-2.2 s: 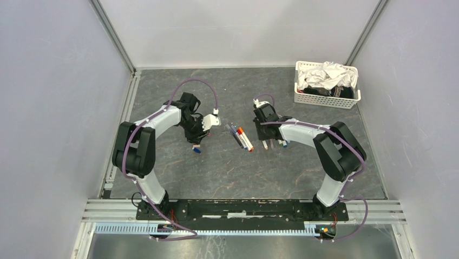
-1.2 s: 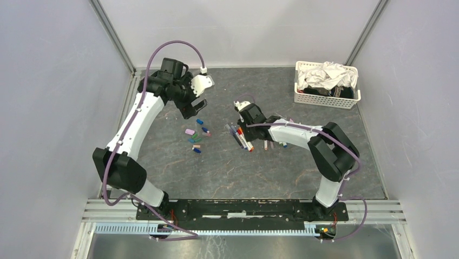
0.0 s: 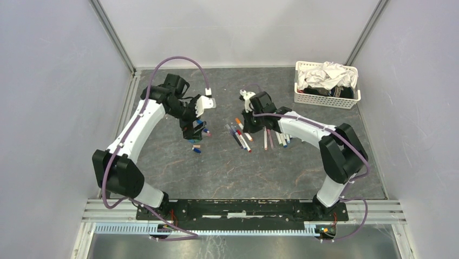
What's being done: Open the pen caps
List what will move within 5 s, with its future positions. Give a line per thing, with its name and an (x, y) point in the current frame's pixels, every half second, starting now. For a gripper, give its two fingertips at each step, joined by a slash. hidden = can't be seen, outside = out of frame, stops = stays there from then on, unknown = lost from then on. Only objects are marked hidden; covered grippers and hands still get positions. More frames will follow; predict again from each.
white marker with orange tip: (244, 129) (220, 146) (220, 147) (229, 151) (242, 150) (255, 139) (260, 140) stops
orange pen cap: (238, 121) (210, 139) (209, 142) (203, 137) (196, 134) (194, 142) (191, 145) stops
robot's left gripper: (200, 120)/(202, 138) (209, 129)/(205, 147) (209, 144)/(208, 146) (207, 144)/(207, 145) (188, 129)/(188, 129) (191, 139)/(191, 142) (192, 139)/(192, 143) (193, 116)/(196, 131) (187, 92)/(196, 111) (187, 91)/(197, 109) (191, 93)/(200, 112)
robot's right gripper: (244, 130)/(244, 130) (221, 146)/(221, 146) (219, 149)/(219, 149) (212, 153)/(212, 153) (238, 161)/(239, 160) (252, 136)/(253, 136) (255, 137)/(258, 136) (259, 138)/(262, 137) (247, 135)/(250, 133) (244, 141)/(247, 140) (248, 138)/(248, 138)

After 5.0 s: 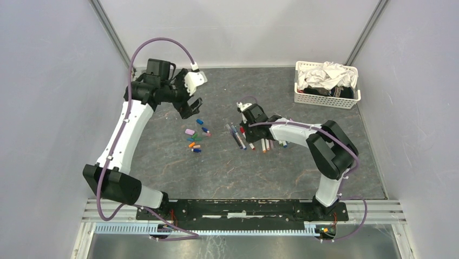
white marker with red tip: (247, 138) (234, 134) (223, 146) (218, 153) (221, 154) (246, 158) (255, 138) stops
red pen cap: (242, 129) (226, 126) (213, 139) (207, 147) (207, 148) hidden hidden (198, 144) stops
robot's left gripper: (190, 92)/(199, 111) (202, 122)/(202, 141) (210, 139)/(207, 150) (207, 150)/(207, 150) (206, 149)/(206, 149) (190, 139)/(190, 139) (197, 141)/(197, 144) (198, 128)/(200, 140) (185, 93)/(194, 113) (187, 107)/(194, 125) (188, 110)/(195, 129)
robot's right gripper: (248, 139)/(248, 139) (231, 139)/(231, 139) (220, 153)/(220, 153) (216, 154)/(217, 153) (211, 155)/(211, 155) (238, 160)/(239, 159) (252, 137)/(252, 136) (252, 135)/(257, 134) (242, 129)/(246, 127) (237, 136)/(240, 134) (240, 136)/(241, 135)

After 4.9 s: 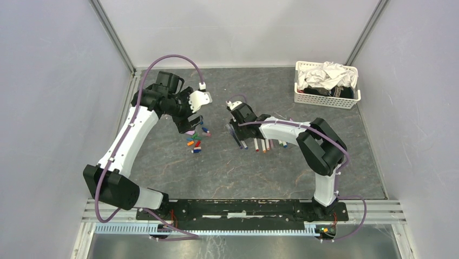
marker with light blue cap: (240, 136) (241, 136) (233, 142) (226, 148) (221, 151) (221, 150) (226, 147) (232, 147) (236, 152) (232, 152) (226, 148)
robot's left gripper: (188, 110)/(195, 128) (190, 112)/(196, 131) (199, 123)/(200, 142) (209, 129)/(207, 148) (210, 149)/(209, 149) (208, 148)/(208, 149) (216, 139)/(216, 140) (220, 135)/(219, 135) (199, 129)/(196, 142) (204, 136)/(200, 156) (211, 142)/(209, 153)
robot's right gripper: (239, 136)/(241, 135) (240, 137)/(242, 136) (240, 137)/(240, 137) (222, 145)/(222, 145) (219, 151)/(219, 150) (212, 156)/(212, 156) (221, 147)/(221, 147) (226, 143)/(226, 143) (230, 153)/(230, 152) (225, 155)/(225, 155) (214, 152)/(215, 152)

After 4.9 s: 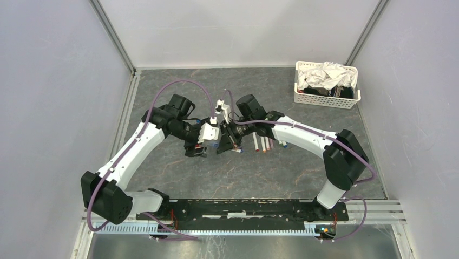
marker with light blue cap: (227, 148) (224, 147) (220, 148) (218, 147) (217, 147) (216, 147) (214, 147) (211, 147) (216, 151) (233, 164) (225, 156)
robot's left gripper: (210, 138)/(207, 156) (211, 147)/(210, 149) (206, 144)/(206, 146) (207, 139)/(203, 151) (209, 138)/(205, 148) (207, 141)/(206, 144) (206, 142)/(204, 145) (203, 142)/(202, 145) (198, 137)/(197, 140) (188, 129)/(188, 129) (208, 134)/(200, 152)
robot's right gripper: (217, 152)/(217, 152) (214, 154)/(215, 152) (218, 155)/(220, 154) (215, 153)/(215, 153) (211, 150)/(211, 150) (211, 150)/(211, 150) (207, 151)/(207, 150) (201, 150)/(202, 150) (196, 146)/(196, 146) (239, 181)/(239, 181) (217, 157)/(217, 157)

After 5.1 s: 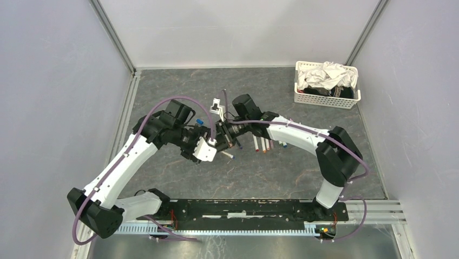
marker with light blue cap: (220, 151) (217, 150) (214, 147) (216, 149) (217, 150) (217, 150) (213, 149) (206, 146) (246, 175) (222, 156) (218, 153)
robot's left gripper: (211, 138)/(204, 155) (207, 147)/(207, 147) (206, 144)/(206, 144) (208, 138)/(203, 153) (207, 144)/(205, 150) (207, 145)/(206, 148) (204, 144)/(203, 146) (197, 140)/(196, 142) (188, 121)/(188, 121) (212, 138)/(203, 156) (208, 147)/(208, 148)
robot's right gripper: (211, 153)/(211, 153) (207, 154)/(208, 153) (211, 154)/(211, 154) (212, 155)/(212, 155) (214, 156)/(214, 156) (213, 156)/(214, 156) (202, 151)/(202, 151) (194, 147)/(195, 147) (239, 178)/(240, 177) (211, 156)/(212, 156) (208, 156)/(209, 155)

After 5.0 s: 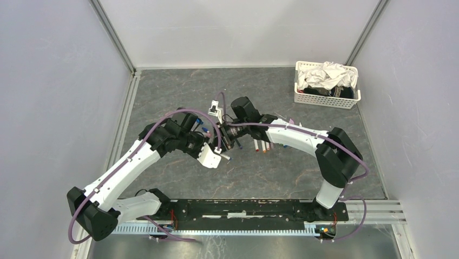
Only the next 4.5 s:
marker with light blue cap: (217, 152) (214, 148) (212, 143) (219, 139) (221, 142) (218, 144) (211, 133) (210, 122) (222, 142) (221, 142)
robot's left gripper: (208, 146)/(208, 147) (207, 143)/(207, 144) (196, 132)/(196, 133) (210, 133)/(210, 134) (214, 136)/(214, 137) (209, 136)/(208, 137) (192, 123)/(192, 124) (198, 116)/(198, 117) (210, 136)/(209, 137) (209, 135)/(208, 137)
robot's right gripper: (209, 156)/(210, 155) (205, 153)/(205, 153) (195, 142)/(195, 142) (217, 144)/(217, 143) (216, 148)/(216, 147) (206, 151)/(208, 150) (215, 151)/(216, 150) (243, 162)/(247, 160) (214, 132)/(218, 127) (210, 143)/(210, 143)

